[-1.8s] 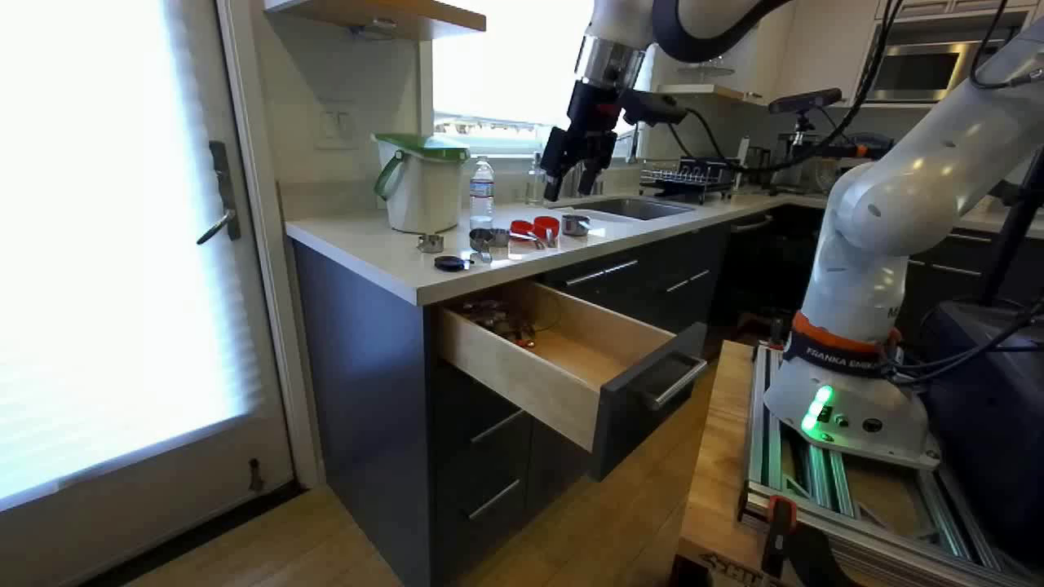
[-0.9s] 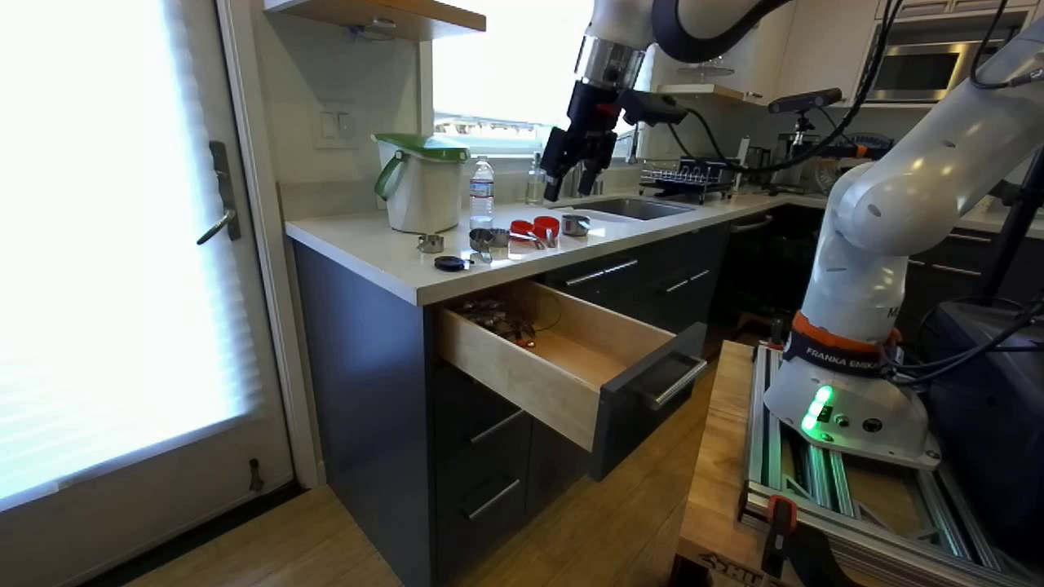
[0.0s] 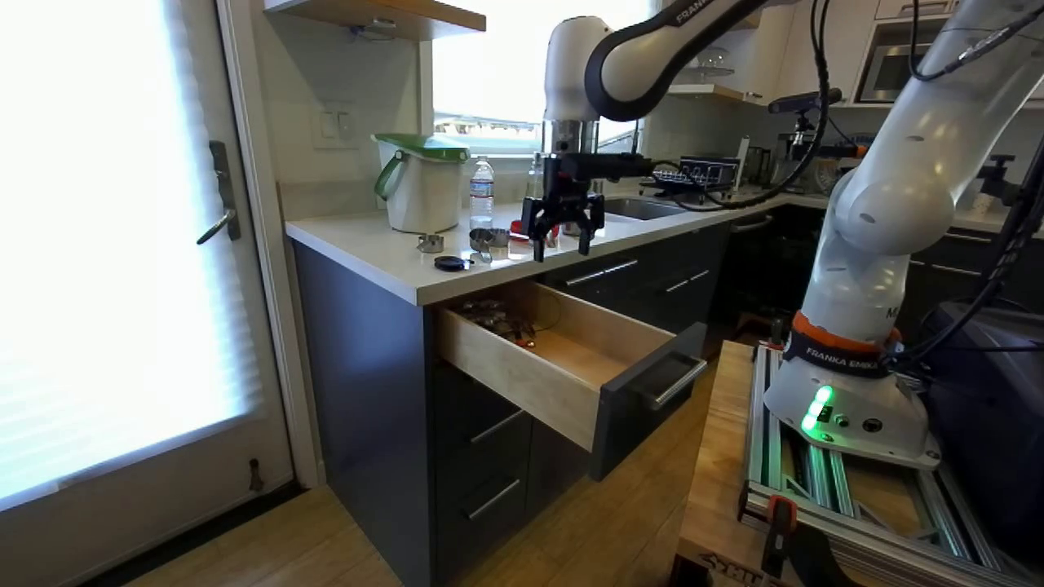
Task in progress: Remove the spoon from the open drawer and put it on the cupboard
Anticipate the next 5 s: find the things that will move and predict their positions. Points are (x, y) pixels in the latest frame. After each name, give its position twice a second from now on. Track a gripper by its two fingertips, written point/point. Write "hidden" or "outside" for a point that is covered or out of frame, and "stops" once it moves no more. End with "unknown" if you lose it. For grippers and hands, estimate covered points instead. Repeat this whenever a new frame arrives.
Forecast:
gripper: (582, 254)/(541, 261) (564, 283)/(522, 286) (564, 296)/(524, 299) (561, 297)/(521, 301) (550, 320)/(516, 323) (537, 332)/(515, 333) (529, 335)/(512, 337) stops

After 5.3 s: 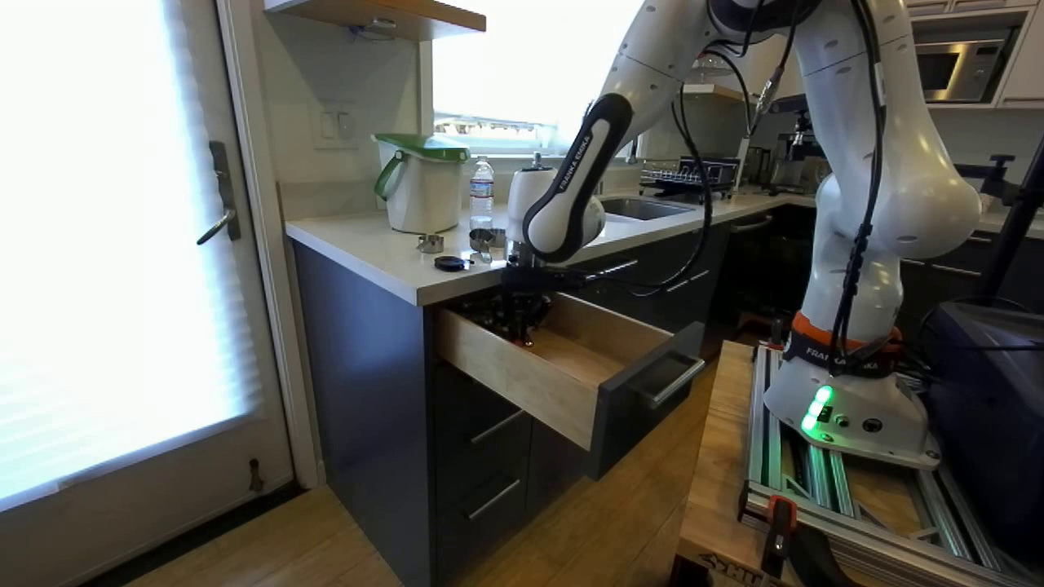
small red spoon with blue handle: (512, 338) (514, 338) (512, 338) (516, 339) (526, 341) (536, 336) (546, 324) (546, 296) (524, 271) (500, 252) (479, 236)
gripper: (522, 340)/(512, 340) (529, 341)/(506, 341) (519, 340)/(512, 340) (519, 340)/(513, 340) (534, 344)/(527, 345) (551, 344)/(544, 345) (564, 334)/(558, 336) (558, 299)/(552, 300) (531, 250)/(526, 250) (505, 225)/(499, 225) (489, 232)/(483, 232)

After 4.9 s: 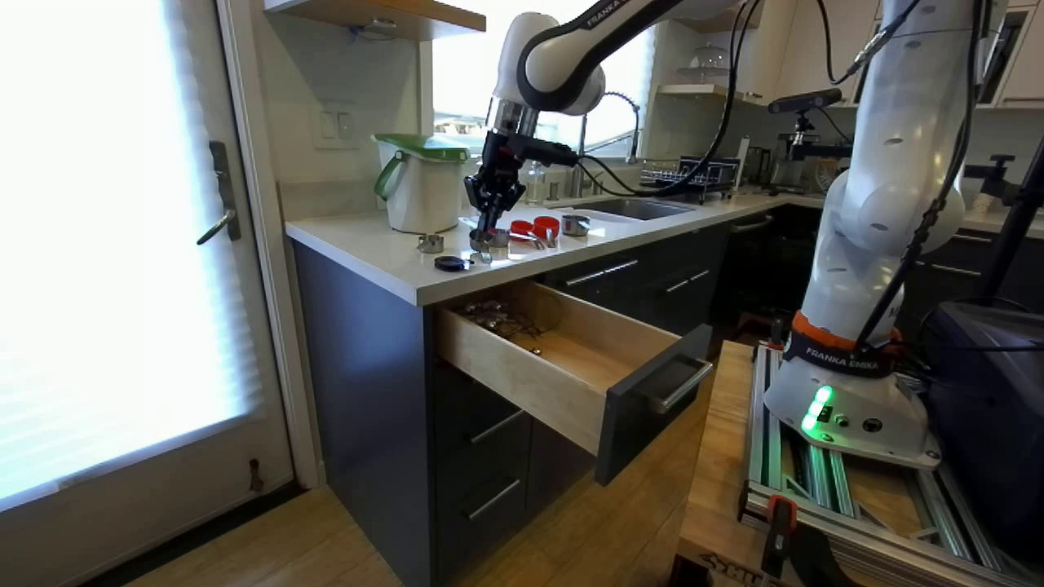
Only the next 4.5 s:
small red spoon with blue handle: (480, 235) (478, 244) (476, 253) (474, 256) stops
gripper: (489, 230)/(484, 230) (487, 243)/(481, 244) (485, 252)/(479, 253) (484, 258)/(478, 259) (483, 260)/(477, 262) (486, 260)/(472, 263) (488, 250)/(470, 253) (519, 241)/(490, 245) (570, 247)/(539, 250) (584, 245)/(555, 247)

